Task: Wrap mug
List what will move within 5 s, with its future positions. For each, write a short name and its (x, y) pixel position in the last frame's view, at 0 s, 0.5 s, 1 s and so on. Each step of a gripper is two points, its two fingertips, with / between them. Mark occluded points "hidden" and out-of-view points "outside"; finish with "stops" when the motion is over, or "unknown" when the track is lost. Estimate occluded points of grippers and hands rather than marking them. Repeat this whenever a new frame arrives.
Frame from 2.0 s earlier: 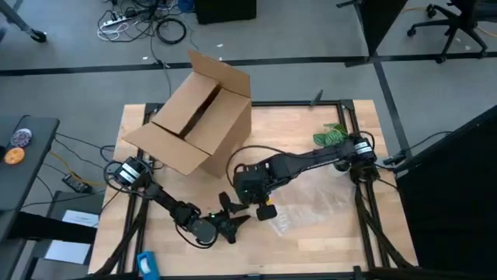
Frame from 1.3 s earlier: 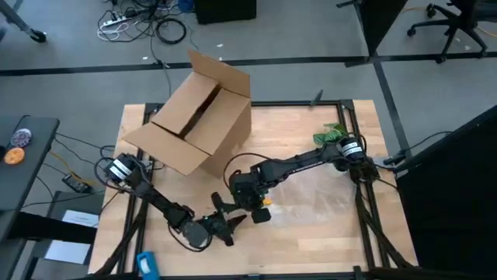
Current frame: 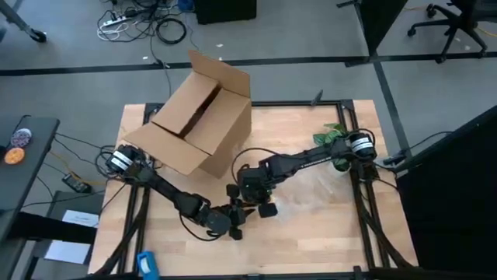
yellow mug: (256, 198) (262, 192) (262, 191) (261, 192) (260, 192) hidden (259, 199) (252, 205) (243, 213) (244, 214) (248, 212)
clear bubble wrap sheet: (303, 189) (307, 188) (307, 188) (307, 191) (307, 193) (305, 184) (303, 192) (299, 205) (294, 218) stops
left gripper: (253, 203)/(256, 210) (250, 201)/(251, 208) (248, 201)/(248, 208) (248, 197)/(249, 206) (247, 194)/(249, 202) (251, 193)/(251, 198) (249, 206)/(249, 209) (244, 216)/(244, 219) (238, 225)/(238, 229) (235, 217)/(235, 223) (232, 205)/(232, 213)
right gripper: (259, 192)/(262, 199) (259, 187)/(262, 194) (259, 187)/(262, 194) (257, 187)/(260, 194) (257, 187)/(260, 194) (258, 182)/(261, 189) (261, 190)/(265, 197) (255, 200)/(259, 207) (247, 210)/(251, 217) (247, 210)/(251, 217) (249, 207)/(254, 214)

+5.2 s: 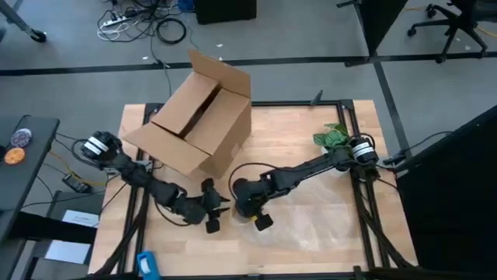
clear bubble wrap sheet: (297, 217) (298, 217) (299, 216) (301, 217) (303, 218) (305, 219) stops
left gripper: (231, 200)/(231, 208) (234, 199)/(234, 207) (236, 198)/(236, 206) (235, 201)/(235, 209) (234, 204)/(234, 212) (235, 205)/(235, 213) (240, 202)/(240, 210) stops
right gripper: (250, 206)/(255, 212) (251, 204)/(255, 211) (252, 202)/(256, 209) (251, 202)/(255, 209) (250, 202)/(254, 209) (250, 201)/(255, 208) (253, 197)/(258, 204) (252, 197)/(256, 204) (251, 198)/(256, 205) (256, 196)/(260, 203) (256, 197)/(260, 204)

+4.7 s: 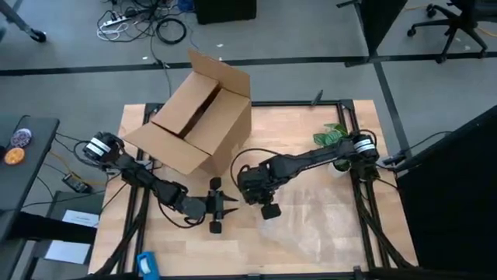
clear bubble wrap sheet: (308, 220) (308, 221) (309, 221) (311, 221) (314, 222) (314, 238) (322, 253) (335, 261) (338, 261) (328, 247) (302, 205)
left gripper: (238, 201)/(238, 208) (240, 202)/(240, 210) (238, 204)/(238, 212) (238, 205)/(238, 212) (237, 205)/(237, 213) (238, 203)/(238, 211) (252, 211)/(250, 218) (285, 241)/(280, 248) (279, 237)/(275, 243) (238, 240)/(234, 247) (209, 234)/(208, 242)
right gripper: (258, 194)/(262, 201) (255, 198)/(259, 205) (261, 192)/(265, 199) (260, 195)/(264, 201) (259, 198)/(263, 204) (262, 217)/(267, 223) (271, 244)/(276, 250) (293, 271)/(299, 277) (294, 271)/(300, 277) (281, 238)/(287, 243) (253, 194)/(258, 201)

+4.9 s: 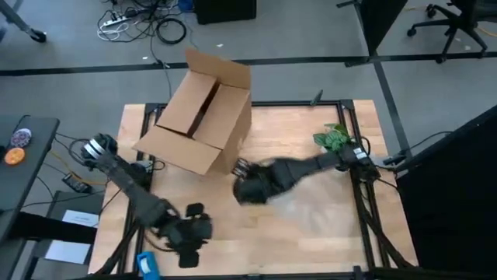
yellow mug: hidden hidden (269, 240) (269, 255) (269, 257) (273, 255) (276, 255) (277, 254) (277, 251) (276, 252) (259, 243)
clear bubble wrap sheet: (307, 202) (283, 214) (286, 229) (278, 232) (276, 232) (279, 229) (282, 227) (283, 226) (283, 226) (283, 226) (273, 222)
left gripper: (210, 236)/(207, 243) (208, 229)/(208, 235) (257, 208)/(257, 214) (259, 205)/(259, 210) stops
right gripper: (253, 187)/(258, 194) (253, 222)/(257, 229) (273, 242)/(269, 248) (272, 254)/(269, 260) (276, 252)/(275, 258) (281, 251)/(281, 258) (289, 251)/(289, 257) (295, 249)/(295, 256) (304, 240)/(306, 254) (300, 248)/(301, 256) (271, 239)/(269, 247)

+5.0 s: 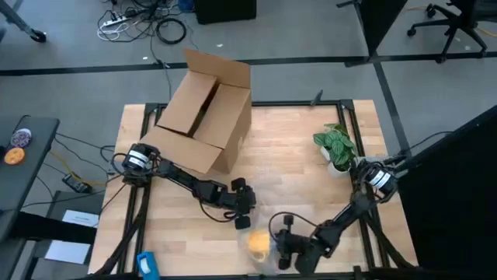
yellow mug: (259, 243) (255, 243) (252, 243) (248, 243) (262, 218) (268, 208) (269, 212) (271, 217) (274, 220) stops
clear bubble wrap sheet: (273, 222) (269, 222) (265, 222) (260, 222) (273, 206) (280, 198) (283, 200) (285, 204) (287, 207) stops
left gripper: (256, 204)/(256, 208) (248, 213)/(248, 217) (241, 222)/(241, 226) (234, 231)/(234, 235) (251, 203)/(251, 207) (253, 194)/(254, 198) stops
right gripper: (271, 239)/(269, 247) (267, 237)/(267, 245) (264, 235)/(264, 243) (260, 233)/(261, 240) (266, 217)/(265, 224) (265, 208)/(265, 214) (268, 210)/(268, 216) (277, 215)/(277, 222) (283, 221)/(283, 229) (282, 224)/(282, 233) (287, 227)/(286, 238)

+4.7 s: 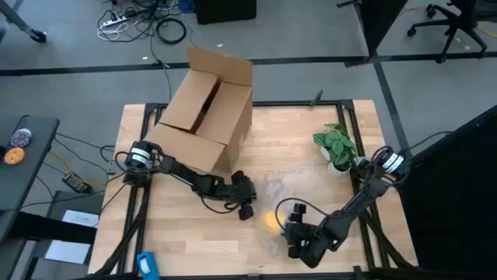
yellow mug: (274, 222) (274, 222) (274, 223) (273, 224) (273, 223) (266, 217) (266, 218) (266, 220) (266, 220) stops
right gripper: (282, 226)/(281, 234) (290, 227)/(289, 240) (297, 229)/(297, 246) (300, 229)/(300, 244) (283, 230)/(283, 236) (271, 223)/(270, 229) (274, 228)/(274, 236) (285, 228)/(284, 236) (291, 222)/(288, 228) (273, 225)/(271, 232) (275, 224)/(273, 233)

